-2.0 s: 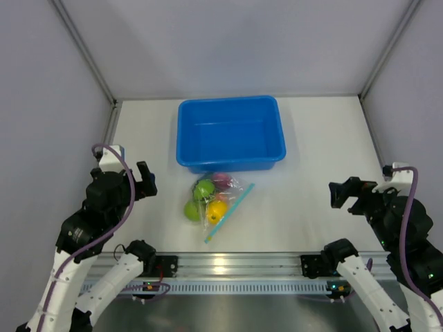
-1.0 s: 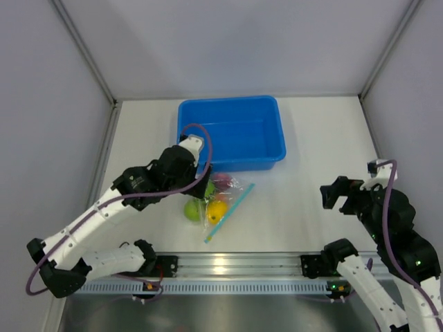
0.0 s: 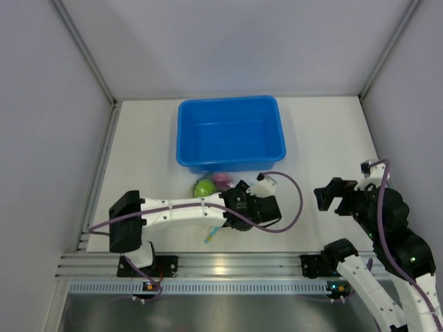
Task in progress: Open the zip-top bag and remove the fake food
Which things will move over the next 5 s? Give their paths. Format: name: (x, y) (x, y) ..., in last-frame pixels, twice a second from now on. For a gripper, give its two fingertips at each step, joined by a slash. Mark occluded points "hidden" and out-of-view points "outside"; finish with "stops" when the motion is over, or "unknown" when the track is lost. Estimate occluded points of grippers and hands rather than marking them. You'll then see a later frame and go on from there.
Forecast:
clear zip-top bag with blue seal: (216, 204) (218, 203) (227, 196) (227, 160) (234, 156) (230, 154) (233, 157) (236, 160) (236, 163) (242, 175) (256, 197)
yellow fake fruit: hidden hidden hidden hidden (248, 154) (240, 156) (244, 156) (245, 154) (245, 156) (247, 167) (251, 187)
purple fake onion: (221, 181) (221, 181) hidden (239, 145) hidden (212, 137) (211, 138) hidden hidden hidden (242, 201)
green striped fake watermelon: (204, 190) (205, 190) hidden hidden hidden hidden hidden hidden hidden hidden (252, 214)
green fake apple: hidden hidden hidden hidden (250, 181) hidden (242, 184) (249, 186) (252, 188) (261, 196) (276, 211)
robot's left gripper: (229, 200)/(242, 210) (234, 200)/(234, 200) (236, 179)/(236, 179) (231, 150)/(231, 150) (227, 137)/(227, 137) (228, 139)/(228, 139) (227, 138)/(227, 138) (227, 139)/(227, 139) (224, 141)/(224, 141) (219, 149)/(220, 148) (189, 164)/(214, 149)
robot's right gripper: (316, 189)/(343, 189) (315, 189)/(341, 189) (300, 192)/(323, 187) (279, 211)/(286, 191) (278, 193)/(288, 176) (272, 185)/(282, 166) (255, 183)/(266, 166) (248, 173)/(257, 161) (258, 166)/(259, 165) (258, 174)/(258, 174) (262, 188)/(262, 187)

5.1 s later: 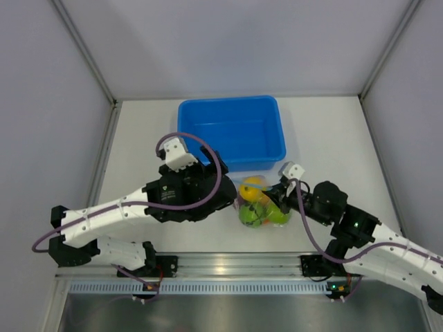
clear zip-top bag with blue seal: (258, 201) (263, 203) (267, 205) (268, 209) (266, 206) (259, 201) (261, 209) (264, 210) stops
yellow fake fruit: (252, 190) (257, 190) (259, 193) (259, 198) (257, 194) (254, 191) (257, 199) (258, 200) stops
purple fake onion: (242, 201) (247, 200) (248, 204) (246, 208) (244, 207) (237, 201) (239, 209) (244, 212) stops
green striped fake watermelon: (252, 214) (254, 214) (256, 219) (257, 223) (258, 220) (256, 214) (257, 223) (263, 223) (264, 227) (263, 227) (264, 224)
green fake apple: (278, 213) (280, 219) (283, 221) (286, 223) (286, 216) (283, 208) (285, 220) (290, 218) stops
orange fake peach: (264, 199) (269, 201) (272, 202) (273, 205) (272, 201) (268, 197) (270, 204) (273, 204) stops
robot's left gripper: (188, 164)/(214, 151) (210, 163)/(235, 171) (252, 173)/(262, 199) (267, 189)/(267, 189) (257, 180)/(257, 180) (258, 184)/(258, 184) (261, 189)/(261, 189) (261, 184)/(261, 195) (264, 185)/(264, 191) (264, 185)/(264, 190) (264, 185)/(264, 185)
robot's right gripper: (262, 189)/(262, 189) (268, 190)/(268, 190) (270, 195)/(270, 195) (272, 195)/(272, 195) (281, 196)/(282, 195) (273, 196)/(280, 184) (261, 189)/(263, 185) (261, 189)/(262, 188) (261, 193)/(261, 193) (261, 192)/(261, 192) (262, 190)/(263, 190)

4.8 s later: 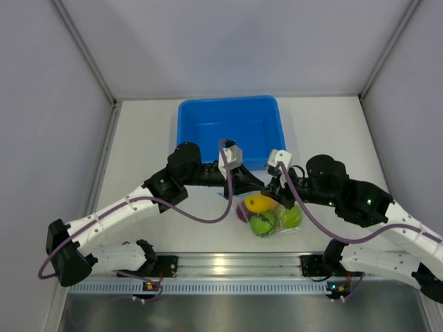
clear zip-top bag with blue seal: (264, 211) (271, 209) (286, 206) (291, 209) (296, 211) (292, 216) (289, 218) (289, 218) (288, 217) (286, 217) (276, 214)
yellow fake fruit: (258, 202) (267, 199) (282, 196) (290, 198) (281, 201) (270, 206) (266, 206) (265, 206) (264, 206) (262, 206) (256, 205)
purple fake onion: (246, 212) (252, 210) (265, 207) (272, 211) (275, 212) (272, 217) (269, 218) (269, 218) (268, 218) (266, 219) (261, 220)
green striped fake watermelon: (263, 223) (269, 223) (284, 221) (292, 226) (292, 227) (288, 230) (284, 232) (284, 232) (284, 232) (282, 233) hidden
green fake apple: (289, 216) (297, 219) (313, 218) (321, 222) (322, 227) (319, 230) (315, 231) (314, 230) (314, 230) (311, 232) hidden
orange fake peach: (273, 205) (280, 204) (295, 201) (302, 203) (302, 206) (296, 210) (293, 211) (292, 211) (291, 211) (289, 213) (275, 213)
robot's left gripper: (264, 186)/(264, 186) (262, 183)/(262, 183) (247, 183)/(247, 183) (239, 187)/(239, 187) (243, 173)/(246, 186) (262, 183)/(264, 196) (262, 180)/(265, 194) (261, 178)/(263, 193) (263, 181)/(264, 194) (264, 189)/(264, 191) (255, 185)/(255, 185)
robot's right gripper: (261, 191)/(261, 191) (270, 186)/(270, 186) (295, 182)/(295, 182) (306, 184)/(306, 183) (301, 193)/(301, 193) (295, 196)/(295, 196) (292, 198)/(292, 198) (291, 197)/(291, 197) (290, 198)/(290, 198) (290, 199)/(290, 199) (285, 193)/(288, 188)

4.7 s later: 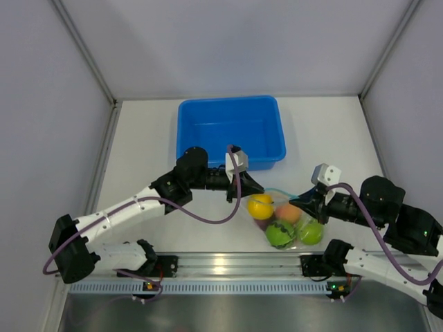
clear zip-top bag with blue seal: (284, 217) (270, 211) (255, 205) (241, 200) (232, 195) (235, 198) (234, 196) (235, 196) (235, 195) (236, 195) (239, 196)
yellow fake fruit: (260, 206) (254, 204) (247, 202) (240, 199) (228, 196) (229, 202) (231, 194) (234, 194) (235, 195) (236, 194) (237, 190)
purple fake onion: (265, 220) (257, 220) (250, 219) (240, 218) (217, 210) (217, 216) (223, 215) (226, 215) (226, 215) (227, 214) (230, 213)
green striped fake watermelon: (280, 234) hidden hidden hidden (233, 183) (238, 193) (234, 189) hidden hidden hidden (241, 202)
green fake apple: (310, 232) hidden hidden hidden (240, 203) (242, 215) (243, 207) (242, 207) hidden hidden hidden
orange fake peach: (288, 214) (267, 212) (245, 210) (228, 209) hidden hidden (219, 203) (222, 205) (223, 205) (223, 203) (224, 199)
green and orange fake mango: hidden hidden hidden (232, 224) (210, 213) (213, 219) (218, 221) stops
robot's left gripper: (264, 190)/(264, 190) (248, 179)/(248, 179) (236, 182)/(236, 182) (233, 177)/(233, 177) (225, 172)/(225, 172) (227, 174)/(227, 174) (223, 174)/(223, 174) (230, 175)/(230, 175) (230, 176)/(230, 176) (232, 177)/(232, 177) (219, 174)/(219, 174)
robot's right gripper: (289, 199)/(289, 199) (284, 185)/(287, 181) (264, 186)/(282, 183) (256, 184)/(258, 184) (267, 186)/(273, 186) (258, 187)/(271, 188) (263, 191)/(274, 193) (251, 191)/(264, 193) (256, 183)/(267, 186) (251, 187)/(254, 187) (280, 190)/(281, 190)

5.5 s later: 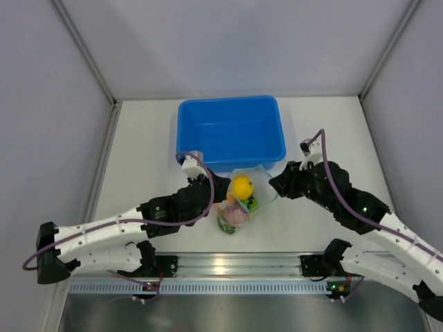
clear zip-top bag with blue seal: (242, 197) (241, 199) (238, 204) (233, 209) (229, 209) (229, 203) (230, 200) (230, 199) (230, 199) (230, 202) (228, 209)
yellow fake fruit: (242, 187) (242, 187) (241, 187) (240, 187) (236, 188) (244, 169) (249, 157) (252, 150) (264, 153) hidden (264, 152)
purple fake onion: (235, 214) (235, 216) (234, 217) (233, 219) (229, 219) (226, 219) (226, 220) (226, 220) (226, 220) (225, 220) (219, 222)
green striped fake watermelon: (246, 203) (246, 203) (243, 204) (239, 205) (237, 205) (234, 202) (234, 202) (234, 202) (234, 202) (234, 203) (233, 209)
orange fake peach: (229, 199) (230, 200) (228, 202) (226, 205) (222, 205) (219, 204) stops
green and orange fake mango: (224, 221) (224, 222) (223, 223) (221, 224) (219, 225) (218, 225) (217, 225) (217, 225) (217, 225) (217, 226) (213, 227)
robot's left gripper: (228, 179)/(228, 179) (231, 179)/(231, 179) (234, 179)/(234, 179) (228, 180)/(228, 180) (220, 182)/(220, 182) (216, 180)/(216, 180) (214, 181)/(214, 181) (217, 183)/(217, 183) (218, 183)/(218, 183) (220, 181)/(220, 181) (222, 183)/(222, 183)
robot's right gripper: (270, 180)/(277, 178) (246, 184)/(260, 180) (232, 185)/(253, 182) (224, 188)/(245, 185) (224, 189)/(242, 185) (235, 172)/(254, 167) (245, 129)/(266, 126) (240, 139)/(262, 135) (246, 142)/(261, 142) (229, 185)/(240, 183) (219, 207)/(234, 204)

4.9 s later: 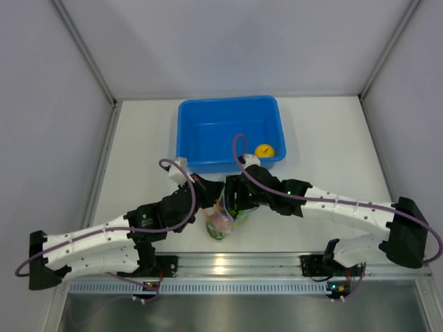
yellow fake fruit: (264, 152) (264, 152) (264, 152) (264, 152) (264, 152) (264, 152) (264, 150) (261, 144) (257, 149) (256, 154) (260, 154)
purple fake onion: (221, 222) (216, 222) (220, 219) hidden (230, 195) (242, 169) hidden (222, 127) (217, 124) stops
green fake apple: (238, 217) (234, 222) hidden hidden (240, 226) (240, 225) (239, 221) stops
orange fake peach: (217, 207) (215, 206) hidden (222, 198) (221, 209) (221, 208) (217, 207) stops
robot's left gripper: (223, 183)/(223, 183) (214, 183)/(214, 183) (212, 187)/(212, 187) (213, 188)/(213, 188) (212, 188)/(212, 188) (211, 187)/(211, 187) (206, 184)/(206, 184) (208, 181)/(208, 181) (210, 181)/(210, 181) stops
robot's right gripper: (220, 204)/(235, 201) (207, 222)/(227, 218) (205, 226)/(224, 221) (214, 220)/(228, 215) (226, 207)/(241, 201) (245, 163)/(262, 160) (250, 138)/(274, 135) (241, 148)/(255, 145) (222, 189)/(230, 184) (228, 201)/(237, 196) (230, 204)/(235, 201)

